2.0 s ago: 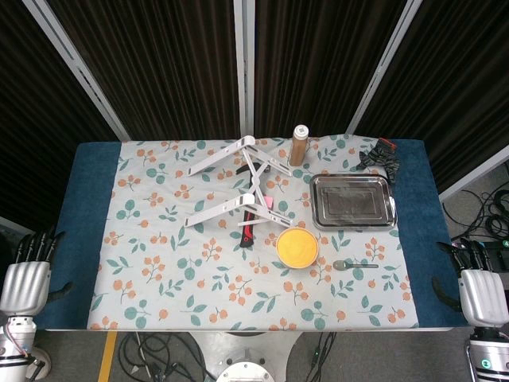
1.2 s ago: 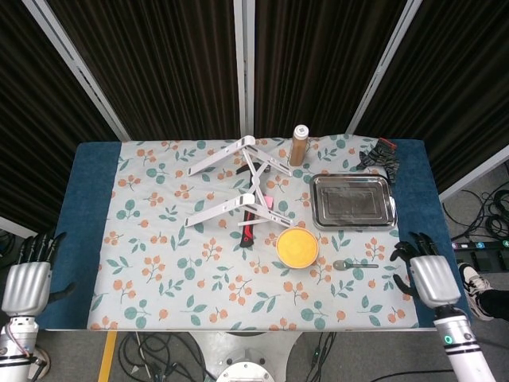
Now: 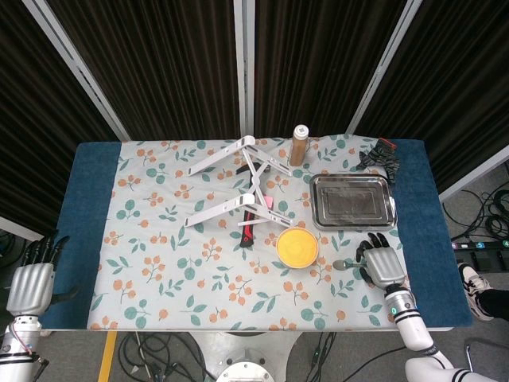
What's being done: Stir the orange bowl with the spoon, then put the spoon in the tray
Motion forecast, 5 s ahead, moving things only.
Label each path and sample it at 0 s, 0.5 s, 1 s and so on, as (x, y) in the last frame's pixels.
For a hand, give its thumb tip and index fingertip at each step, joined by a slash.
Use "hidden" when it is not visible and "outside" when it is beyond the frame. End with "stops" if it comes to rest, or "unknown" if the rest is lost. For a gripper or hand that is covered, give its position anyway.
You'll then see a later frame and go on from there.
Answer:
metal spoon: (354, 266) (355, 269) (340, 253) (313, 240) (303, 240) (303, 240) (303, 240) (303, 240) (302, 239) (302, 240) (304, 233)
left robot hand: (79, 288)/(69, 236) (76, 289)/(67, 237) (74, 288)/(64, 237) (71, 289)/(61, 237) (69, 290)/(59, 238) (68, 291)/(57, 238) stops
right robot hand: (360, 268)/(358, 261) (360, 269)/(358, 263) (346, 253)/(342, 248) (320, 241)/(313, 231) (312, 242)/(300, 220) (314, 241)/(300, 214) (309, 242)/(300, 223) (307, 242)/(299, 224) (306, 241)/(298, 224) (305, 239)/(297, 225) (305, 235)/(298, 225)

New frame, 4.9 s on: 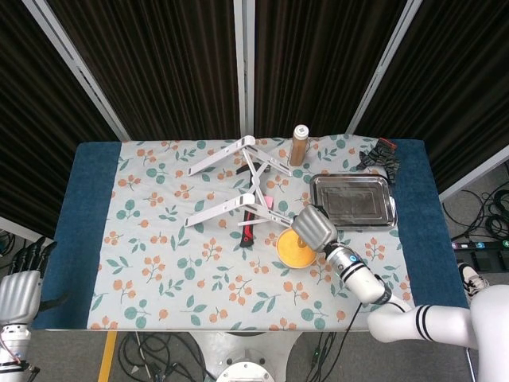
metal spoon: (305, 233) (301, 231) (305, 228) (299, 230) (301, 231) (298, 232) (301, 225) (291, 225) (291, 228) (300, 229) (304, 231)
robot's right hand: (316, 226) (306, 227) (303, 228) (306, 227) (299, 234) (301, 232) (303, 226) (291, 226) (290, 229) (299, 231) (307, 226)

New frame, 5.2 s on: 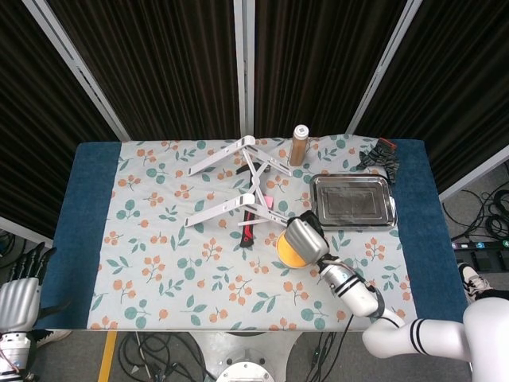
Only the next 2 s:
metal spoon: (306, 232) (335, 214) (351, 209) stops
left robot hand: (70, 301)/(56, 247) (75, 299)/(64, 245) (79, 298)/(68, 245) (80, 296)/(68, 244) (74, 292)/(64, 239)
right robot hand: (307, 234)/(299, 225) (330, 214)/(320, 202) (352, 208)/(345, 193) (354, 207)/(349, 187) (377, 215)/(374, 190)

